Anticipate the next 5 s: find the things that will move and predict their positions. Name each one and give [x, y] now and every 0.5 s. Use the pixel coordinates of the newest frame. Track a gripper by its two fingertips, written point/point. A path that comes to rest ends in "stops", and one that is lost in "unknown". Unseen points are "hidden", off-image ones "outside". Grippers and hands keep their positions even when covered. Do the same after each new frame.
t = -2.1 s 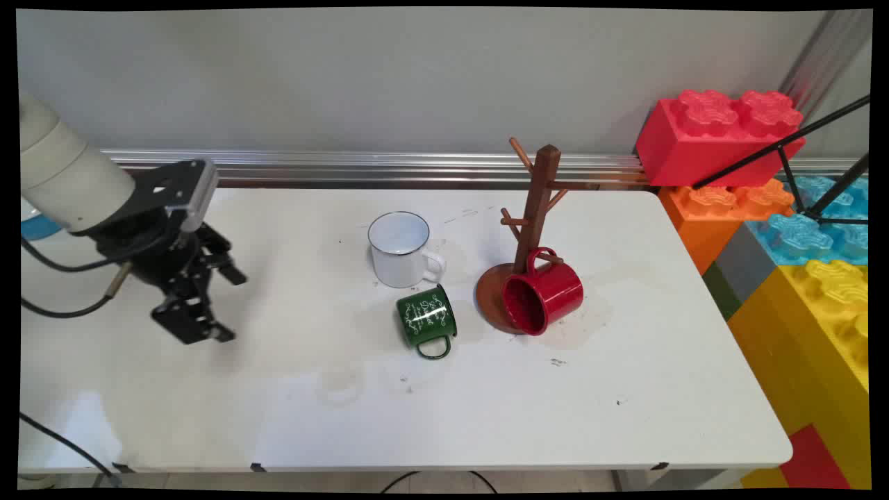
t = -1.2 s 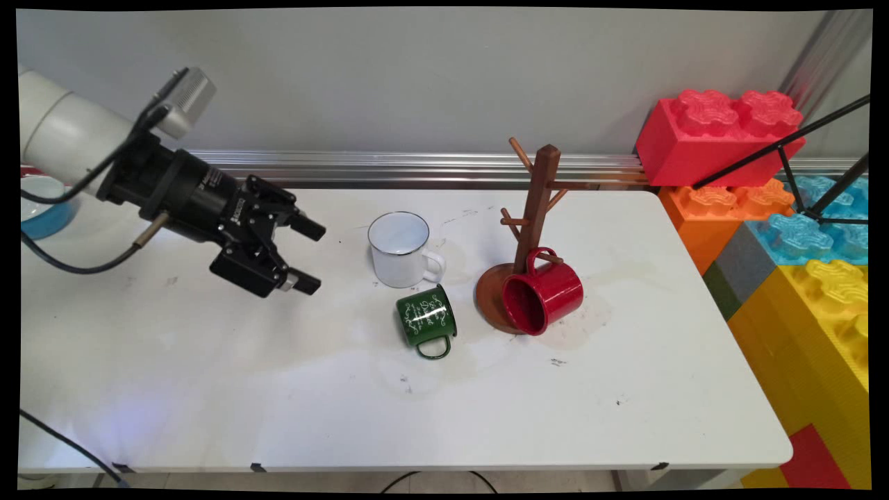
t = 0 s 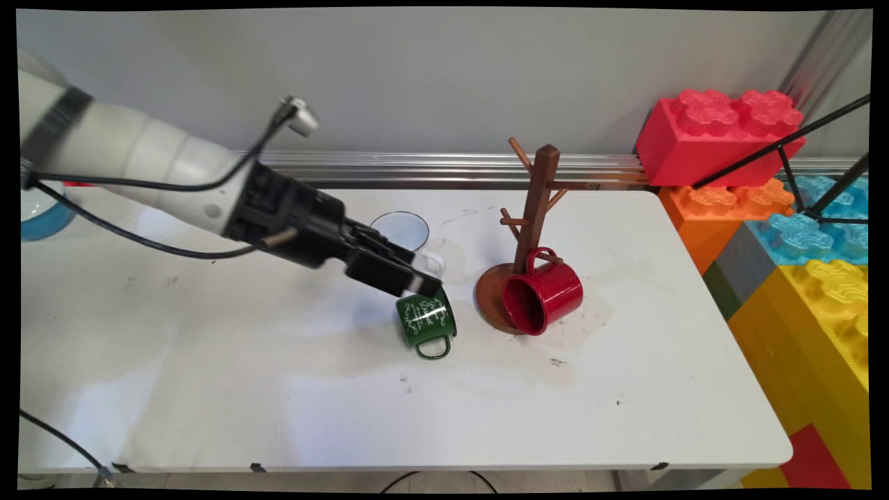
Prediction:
black robot gripper: [439, 289]/[420, 260] [478, 299]/[451, 277] [506, 306]/[477, 284] [526, 313]/[496, 288] [540, 320]/[513, 293] [554, 322]/[526, 293] [569, 318]/[542, 289] [584, 315]/[558, 284] [597, 311]/[572, 281] [604, 310]/[578, 280] [607, 309]/[579, 281]

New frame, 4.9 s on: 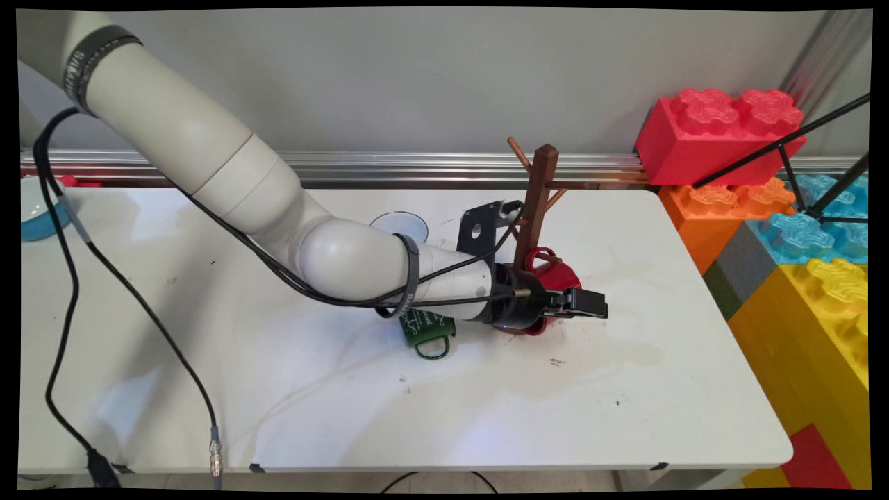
red mug: [545, 294] [545, 295] [549, 296] [551, 289] [544, 286] [541, 289] [545, 289] [558, 293] [571, 298] [588, 309] [599, 322]
black robot gripper: [607, 310]/[579, 281] [606, 308]/[579, 281] [593, 308]/[574, 289] [573, 301]/[562, 289] [565, 299]/[555, 288] [561, 300]/[552, 289] [564, 299]/[556, 287] [577, 301]/[567, 290] [590, 305]/[580, 294] [607, 319]/[596, 306] [617, 334]/[605, 321]

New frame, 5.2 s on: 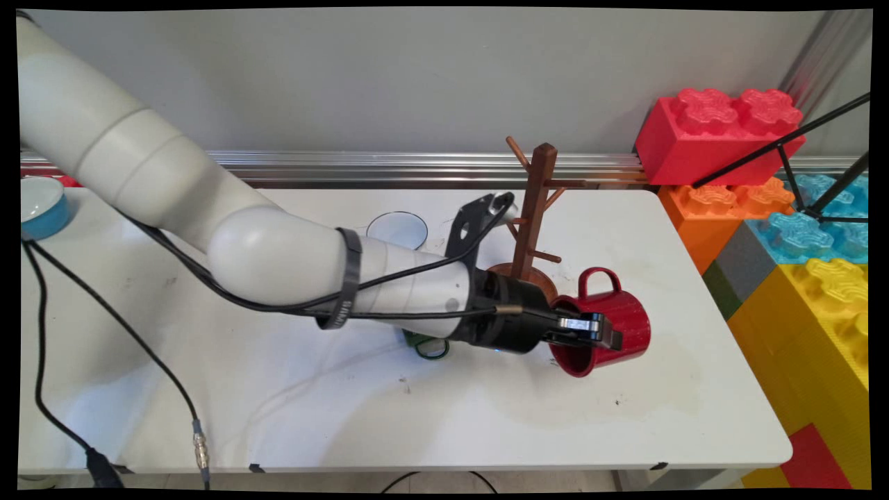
red mug: [603, 328] [580, 322] [564, 312] [539, 295] [495, 277] [445, 266] [398, 259] [360, 267] [335, 292] [311, 317] [306, 334]
black robot gripper: [621, 340]/[608, 326] [599, 340]/[585, 326] [579, 339]/[565, 324] [546, 324]/[534, 309] [491, 309]/[483, 294] [435, 299]/[432, 284] [385, 292]/[386, 277] [346, 301]/[350, 286] [321, 327]/[325, 312] [297, 353]/[303, 338] [299, 369]/[304, 354]

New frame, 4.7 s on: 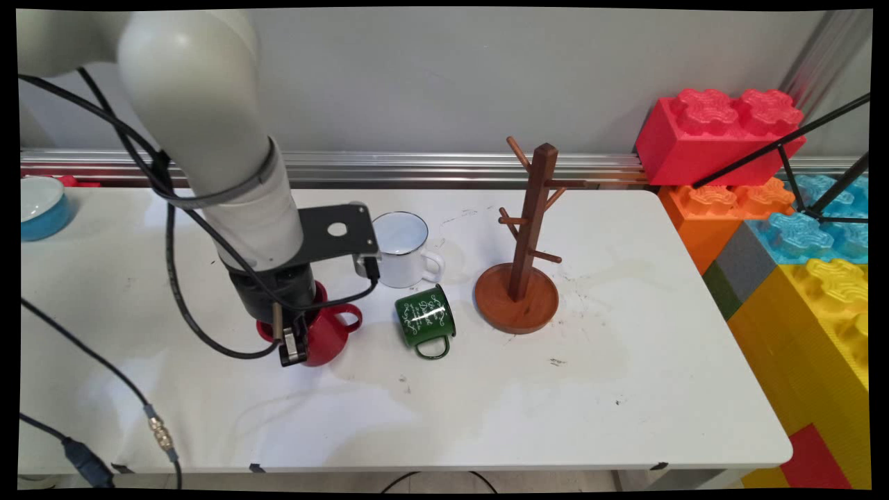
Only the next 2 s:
red mug: [308, 325] [305, 338] [304, 347] stops
black robot gripper: [296, 361]/[301, 346] [300, 373]/[305, 358] [305, 381]/[309, 366] [311, 382]/[314, 367] [314, 382]/[317, 367]

